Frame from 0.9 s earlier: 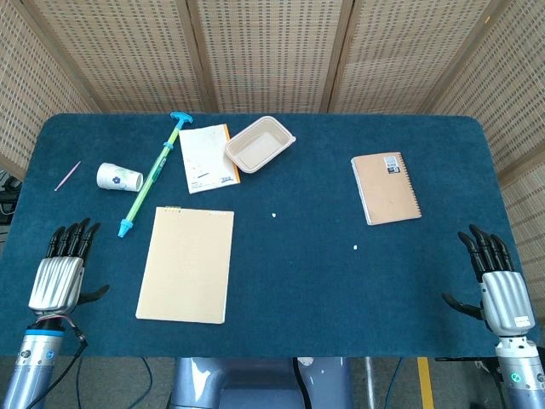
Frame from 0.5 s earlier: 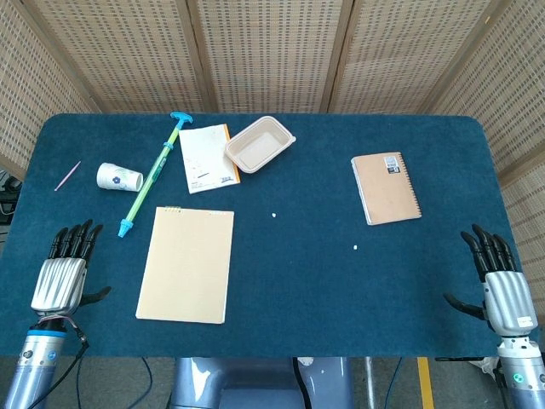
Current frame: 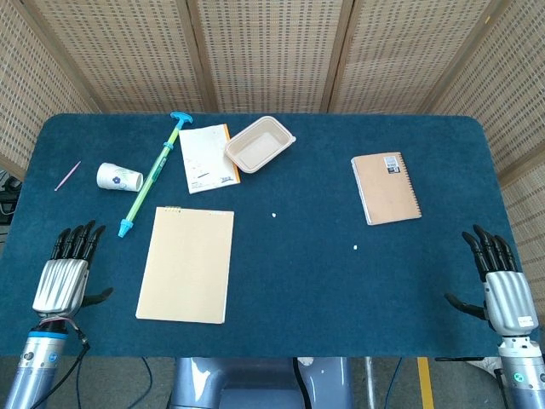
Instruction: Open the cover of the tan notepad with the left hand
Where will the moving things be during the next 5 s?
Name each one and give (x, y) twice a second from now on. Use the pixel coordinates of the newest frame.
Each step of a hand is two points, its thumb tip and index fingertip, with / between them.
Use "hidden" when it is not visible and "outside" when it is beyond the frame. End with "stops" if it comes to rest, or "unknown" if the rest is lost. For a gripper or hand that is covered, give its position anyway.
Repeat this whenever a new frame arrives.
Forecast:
tan top-bound notepad: (186, 264) (186, 264) (186, 264) (186, 264) (186, 264) (186, 264) (187, 261) (188, 254) (191, 242) (190, 239) (190, 237)
left robot hand: (112, 289)/(105, 227) (132, 303)/(134, 242) (163, 323)/(179, 273) (168, 324)/(185, 276) (174, 322)/(190, 276) (178, 320)/(193, 276) (179, 314)/(193, 273) (180, 306)/(194, 269) (183, 289)/(198, 258) (181, 282)/(195, 249) (177, 275)/(189, 241)
right robot hand: (445, 295)/(463, 233) (443, 296)/(460, 233) (448, 294)/(468, 231) (450, 292)/(471, 230) (451, 291)/(474, 228) (454, 290)/(479, 228) stops

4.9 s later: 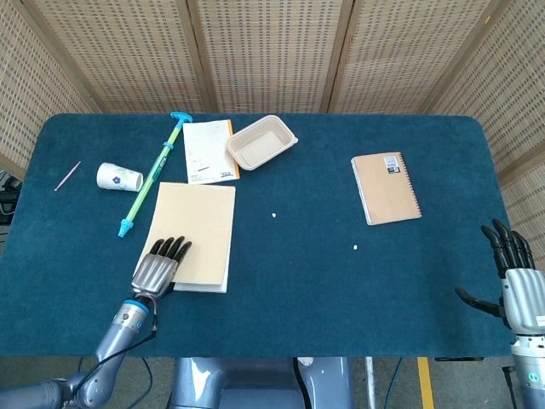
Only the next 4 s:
tan top-bound notepad: (190, 237) (191, 237) (194, 245) (199, 284) (199, 309) (199, 314) (198, 299) (199, 284) (201, 276)
left robot hand: (177, 278)/(191, 242) (174, 265)/(184, 239) (171, 258)/(179, 240) (161, 287)/(171, 273) (158, 307)/(169, 294) (159, 295)/(170, 282) (162, 242)/(170, 227) (159, 212)/(164, 192) (156, 201)/(160, 177)

